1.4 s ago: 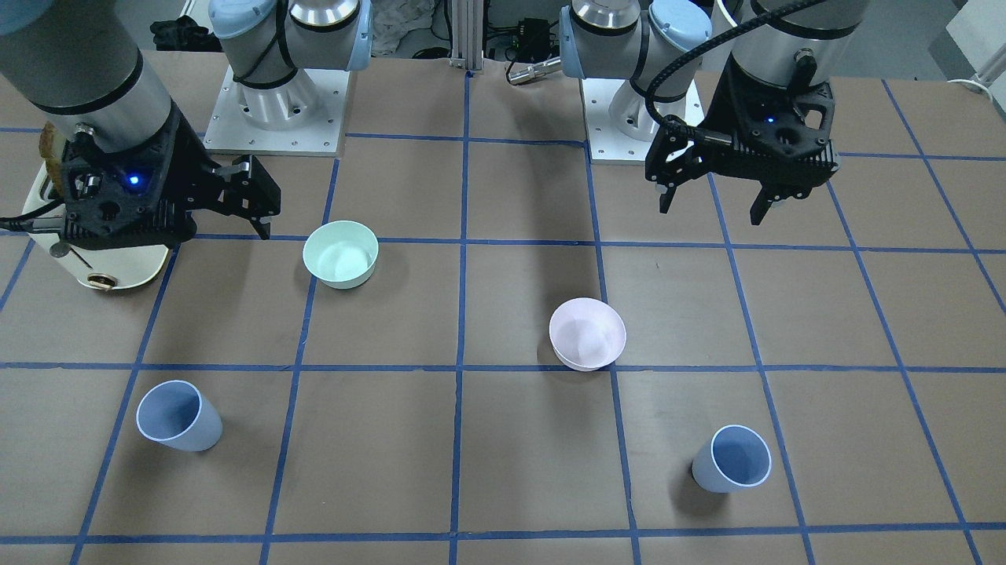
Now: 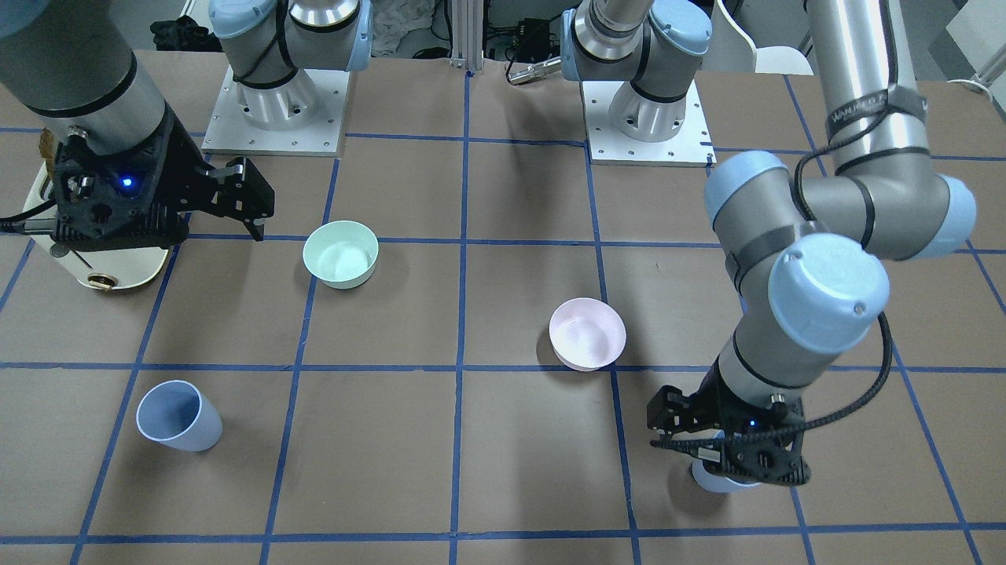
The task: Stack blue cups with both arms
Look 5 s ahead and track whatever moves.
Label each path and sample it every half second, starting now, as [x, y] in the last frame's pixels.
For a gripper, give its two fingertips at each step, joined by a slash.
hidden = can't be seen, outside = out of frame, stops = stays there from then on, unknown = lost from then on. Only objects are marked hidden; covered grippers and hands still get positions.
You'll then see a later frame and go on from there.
blue cup: [731, 458] [708, 465] [685, 472] [629, 448] [536, 390] [462, 344] stops
blue cup: [179, 416] [179, 416] [179, 416] [179, 416] [179, 416] [180, 416] [183, 415] [188, 401] [243, 375] [373, 330] [434, 309]
robot's left gripper: [737, 444]/[665, 434] [740, 463]/[677, 458] [705, 468]/[695, 467] [586, 478]/[582, 478] [445, 393]/[442, 394] [443, 343]/[428, 344] [496, 336]/[430, 343] [626, 246]/[548, 243] [704, 205]/[628, 201] [738, 215]/[660, 213] [740, 213]/[662, 211]
robot's right gripper: [255, 235]/[170, 242] [219, 243]/[134, 248] [175, 309]/[91, 313] [161, 390]/[84, 394] [165, 410]/[93, 413] [172, 415]/[104, 417] [167, 417]/[128, 419] [151, 411]/[148, 411] [203, 370]/[200, 370] [351, 320]/[348, 320] [411, 296]/[408, 296]

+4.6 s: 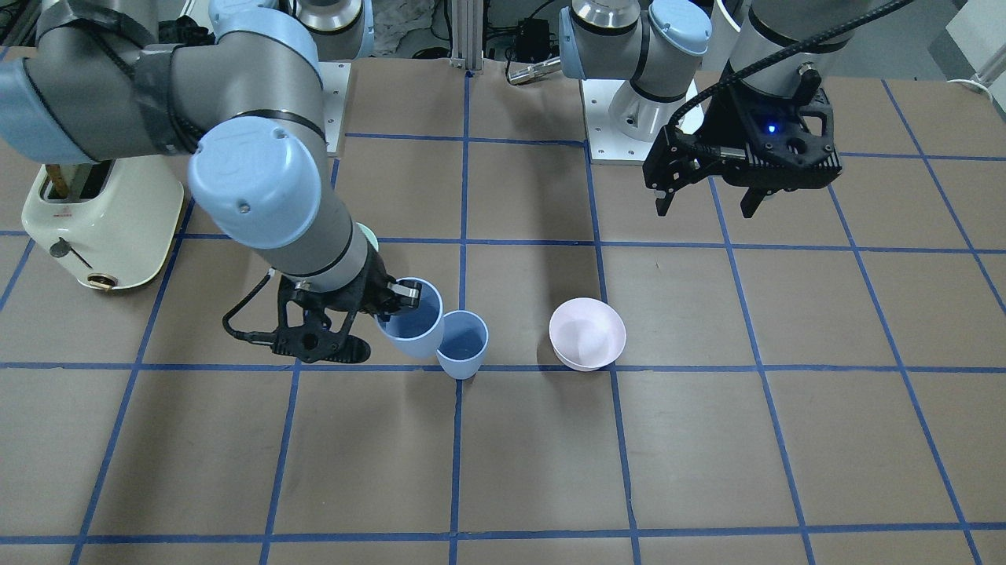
blue cup: [412, 317] [444, 306] [450, 311] [453, 319] [455, 326] stops
robot's right gripper: [380, 309]/[377, 308] [415, 295]/[412, 294] [423, 292]/[419, 292] [426, 296]/[423, 295] [428, 297]/[418, 296] [434, 314]/[380, 308] [338, 316]/[264, 304] [299, 292]/[225, 277] [278, 280]/[203, 264] [275, 264]/[199, 249] [277, 252]/[198, 244]

